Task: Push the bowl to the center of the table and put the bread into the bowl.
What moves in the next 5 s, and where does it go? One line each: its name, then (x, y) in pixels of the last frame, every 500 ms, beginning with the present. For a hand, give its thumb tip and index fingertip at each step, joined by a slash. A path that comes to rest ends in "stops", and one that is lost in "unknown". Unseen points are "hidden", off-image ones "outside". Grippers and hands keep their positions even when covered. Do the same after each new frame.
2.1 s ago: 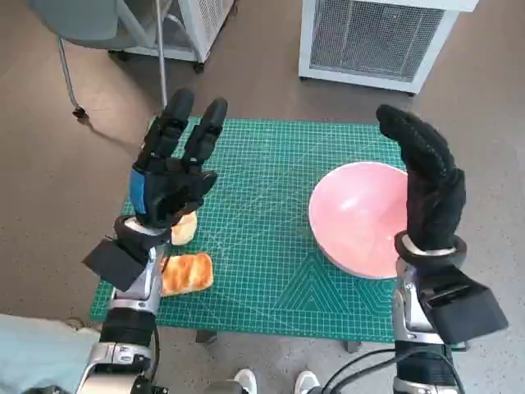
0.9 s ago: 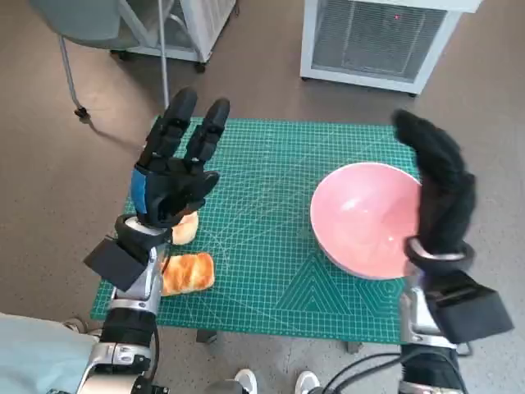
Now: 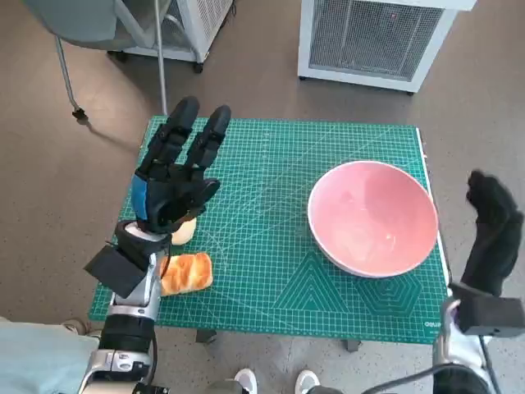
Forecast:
pink bowl: (373, 219) (355, 216) (337, 213) (319, 209) (301, 202) stops
hand on the left: (217, 182)/(193, 99) (214, 183)/(190, 101) (211, 185)/(188, 103) (208, 186)/(185, 105) (203, 186)/(178, 106) (182, 197)/(165, 118) (148, 228)/(159, 157) (140, 264)/(158, 187) (149, 300)/(179, 222) (164, 309)/(194, 233) (173, 309)/(200, 237)
hand on the right: (520, 213)/(476, 173) (487, 195)/(446, 164) (454, 176)/(417, 154) (424, 159)/(390, 144) (402, 145)/(368, 134) (434, 135)/(392, 115) (477, 140)/(414, 90) (470, 156)/(400, 96) stops

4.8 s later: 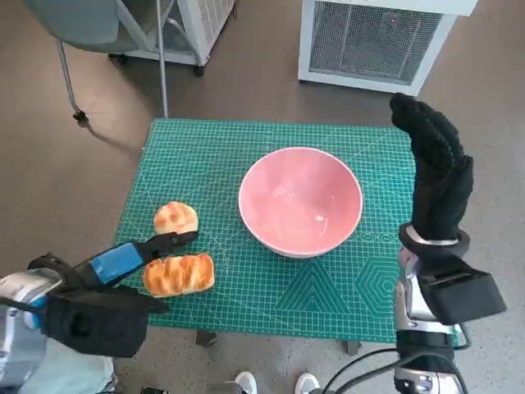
long striped bread: (178, 274) (178, 274) (178, 273) (178, 273) (185, 286) (206, 229) (274, 181) (313, 172) (315, 183) (301, 195) (292, 217)
hand on the left: (169, 309)/(198, 235) (178, 309)/(204, 240) (176, 303)/(208, 244) (176, 294)/(210, 254) (183, 309)/(218, 272) (210, 259)/(246, 211) (274, 214)/(317, 163) (307, 201)/(353, 158) (308, 208)/(351, 171) (305, 204)/(341, 149) (283, 188)/(317, 110)
hand on the right: (469, 158)/(396, 97) (470, 156)/(396, 96) (470, 157)/(397, 96) (471, 158)/(397, 97) (470, 158)/(397, 98) (474, 159)/(400, 98) (478, 160)/(404, 98) (480, 163)/(406, 101) (481, 167)/(408, 104) stops

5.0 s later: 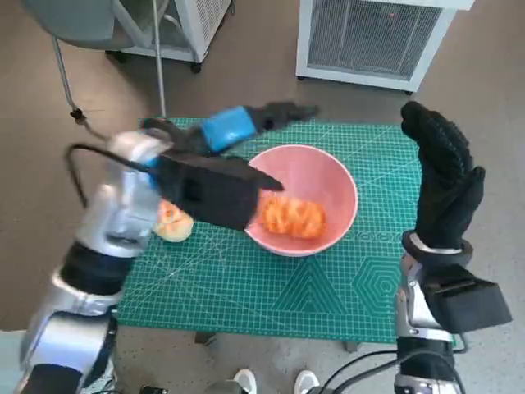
round bread bun: (176, 218) (176, 218) (176, 218) (176, 218) (176, 218) (176, 218) (181, 197) (186, 177) (228, 128) (287, 148) (299, 170)
hand on the left: (283, 188)/(317, 110) (209, 172)/(235, 89) (178, 198)/(204, 122) (176, 210)/(202, 146) (175, 222)/(200, 169) (173, 234)/(199, 192) (180, 217)/(207, 179) (187, 200)/(216, 166) (232, 158)/(262, 119) (285, 178)/(322, 146) (292, 196)/(335, 161)

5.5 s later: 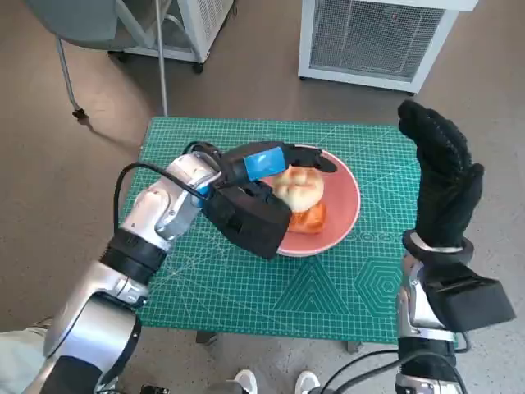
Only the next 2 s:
round bread bun: (299, 187) (299, 227) stops
hand on the left: (287, 209)/(336, 169) (290, 211)/(323, 135) (273, 164)/(287, 54) (247, 159)/(237, 40) (220, 154)/(188, 26)
hand on the right: (478, 165)/(405, 103) (476, 164)/(404, 103) (485, 160)/(408, 94) (486, 144)/(402, 74) (487, 128)/(395, 55)

